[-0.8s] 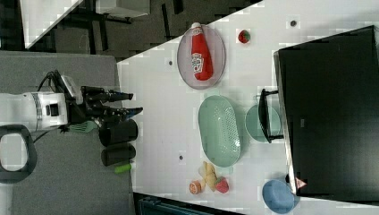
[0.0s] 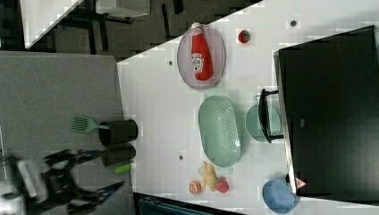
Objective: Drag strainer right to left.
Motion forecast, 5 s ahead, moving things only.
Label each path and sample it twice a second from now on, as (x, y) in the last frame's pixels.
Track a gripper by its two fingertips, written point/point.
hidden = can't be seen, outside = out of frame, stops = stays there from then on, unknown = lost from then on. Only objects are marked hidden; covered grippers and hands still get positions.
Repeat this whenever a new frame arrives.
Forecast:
green oval strainer: (220, 131) (220, 131) (220, 131) (220, 131) (218, 131) (206, 126) (199, 129) (192, 132) (181, 132) (171, 131) (161, 131)
black robot gripper: (106, 153)/(125, 182) (162, 138)/(174, 165) (209, 125)/(215, 151) (224, 118)/(229, 142) (230, 127)/(234, 148) (213, 120)/(216, 142) (203, 122)/(206, 144) (194, 124)/(196, 145) (183, 125)/(185, 145) (172, 126)/(174, 145) (162, 127)/(164, 145)

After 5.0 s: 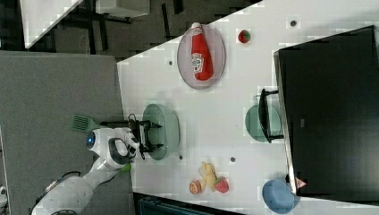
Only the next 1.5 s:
black robot gripper: (162, 127)/(163, 145) (154, 126)/(157, 145) (147, 125)/(151, 144) (143, 125)/(147, 144)

